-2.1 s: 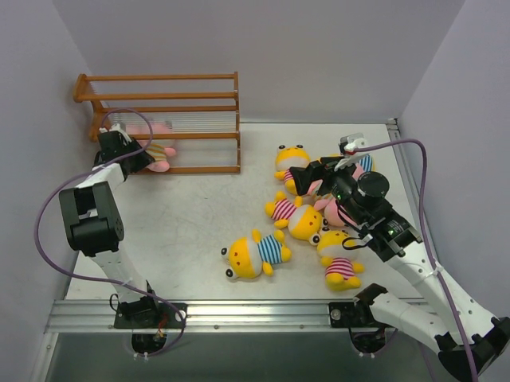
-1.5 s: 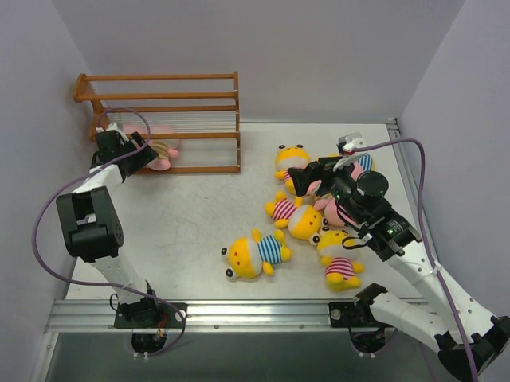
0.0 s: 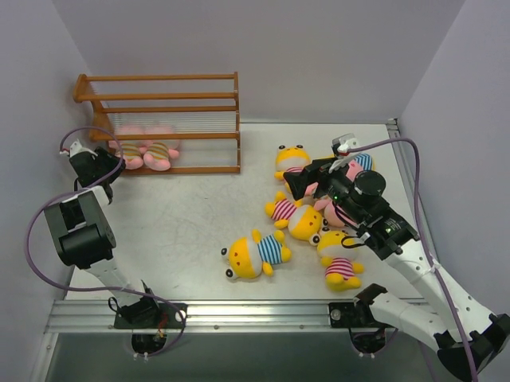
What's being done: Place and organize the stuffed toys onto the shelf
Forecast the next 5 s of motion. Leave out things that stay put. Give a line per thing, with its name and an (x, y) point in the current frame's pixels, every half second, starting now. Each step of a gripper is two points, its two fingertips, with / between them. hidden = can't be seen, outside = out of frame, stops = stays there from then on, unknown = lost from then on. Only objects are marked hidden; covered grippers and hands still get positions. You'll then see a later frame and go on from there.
robot's left gripper: (114, 169)/(123, 159) (114, 163)/(118, 158) (108, 167)/(112, 160) (105, 173)/(111, 164) (103, 175)/(111, 162) (103, 173)/(111, 157) (106, 169)/(115, 153) (133, 159)/(147, 150) (139, 162)/(153, 156) (143, 161)/(151, 157) (143, 159)/(144, 158)

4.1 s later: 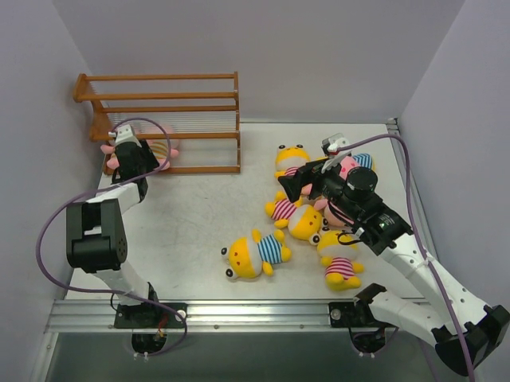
robot's left gripper: (139, 161)/(153, 156) (145, 160)/(149, 158) (140, 159)/(141, 159) (143, 159)/(143, 158) (142, 163)/(142, 162) (140, 164)/(141, 162) (144, 161)/(144, 159) (146, 160)/(147, 159) (143, 162)/(143, 160) (140, 165)/(143, 156) (135, 168)/(143, 153)

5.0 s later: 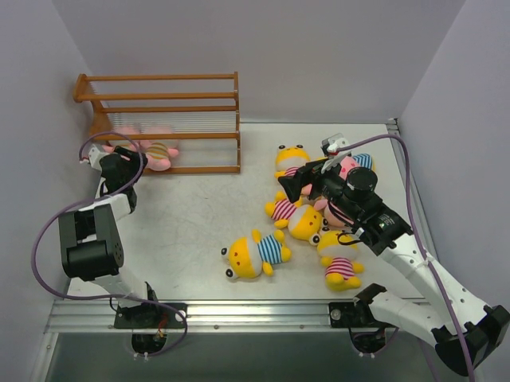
robot's left gripper: (134, 169)/(143, 154) (134, 161)/(151, 153) (142, 158)/(155, 155) (146, 157)/(146, 157) (136, 159)/(136, 159) (144, 158)/(144, 158) (143, 161)/(144, 159) (142, 165)/(146, 157) (137, 163)/(145, 149) (129, 166)/(144, 148) (124, 161)/(152, 152)
robot's right gripper: (280, 177)/(305, 164) (280, 177)/(305, 164) (280, 177)/(305, 164) (280, 177)/(305, 164) (280, 177)/(304, 164) (280, 177)/(305, 164) (280, 177)/(305, 164) (280, 177)/(305, 164) (280, 178)/(305, 165) (281, 175)/(307, 165) (302, 174)/(330, 176)

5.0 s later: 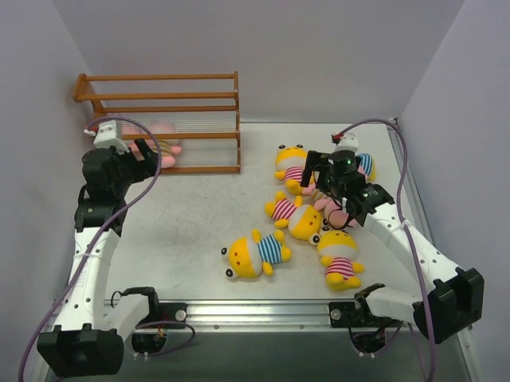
pink striped plush frog: (338, 211) (338, 211) (336, 211) (313, 209) (290, 207) (272, 207) (263, 209) (256, 211) (257, 210) (244, 184) (238, 175)
robot's left gripper: (130, 162)/(157, 155) (156, 176)/(186, 180) (158, 178)/(187, 183) (170, 180)/(197, 189) (212, 191)/(231, 215) (232, 199)/(242, 228) (235, 203)/(242, 231) (236, 213)/(237, 216) (235, 215)/(235, 215) (228, 196)/(228, 196) (227, 193)/(227, 193)
robot's right gripper: (303, 174)/(331, 177) (325, 198)/(350, 208) (329, 206)/(348, 218) (341, 199)/(341, 200) (308, 198)/(309, 198) (281, 210)/(282, 210) (268, 211)/(269, 211) (266, 210)/(267, 209) (264, 196)/(283, 189) (273, 184)/(295, 177) (263, 174)/(279, 166)

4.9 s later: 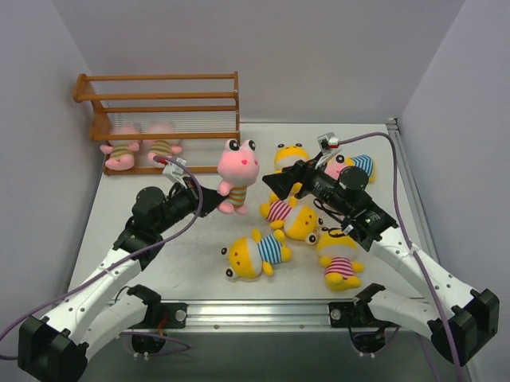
pink striped plush frog: (237, 175) (240, 176) (242, 176) (245, 177) (249, 179) (249, 179) (239, 175) (216, 170) (203, 168) (204, 158) (204, 149)
robot's left gripper: (226, 193)/(227, 193) (231, 192)/(231, 192) (232, 194)/(234, 195) (213, 194)/(231, 199) (222, 204)/(245, 212) (226, 206)/(243, 212) (231, 206)/(232, 206) (204, 196)/(204, 196) (200, 188)/(200, 188) (201, 179)/(202, 179) (201, 165)/(201, 165)
robot's right gripper: (264, 177)/(281, 170) (249, 176)/(259, 168) (252, 174)/(252, 174) (253, 169)/(254, 169) (255, 174)/(256, 174) (255, 175)/(256, 175) (246, 177)/(262, 174) (265, 170)/(292, 164) (280, 173)/(310, 165) (288, 173)/(318, 165) (288, 173)/(318, 165)

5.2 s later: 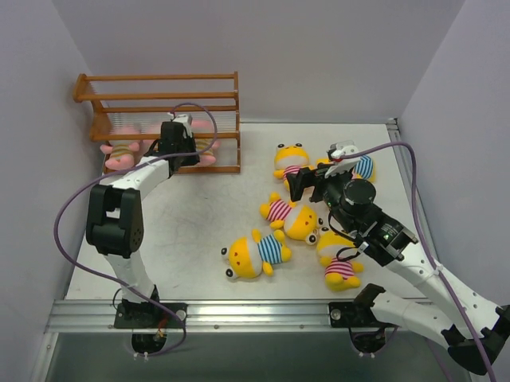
pink striped plush frog: (202, 143) (196, 144) (189, 145) (183, 146) (185, 146) stops
robot's left gripper: (198, 158)/(198, 158) (191, 160)/(191, 160) (182, 163)/(183, 163) (171, 164)/(172, 164) (179, 162)/(180, 162) (181, 162)/(185, 160) (178, 163)/(184, 161) (175, 164)/(186, 160) (177, 162)/(184, 159) (183, 158)/(184, 158) (173, 164)/(179, 160)

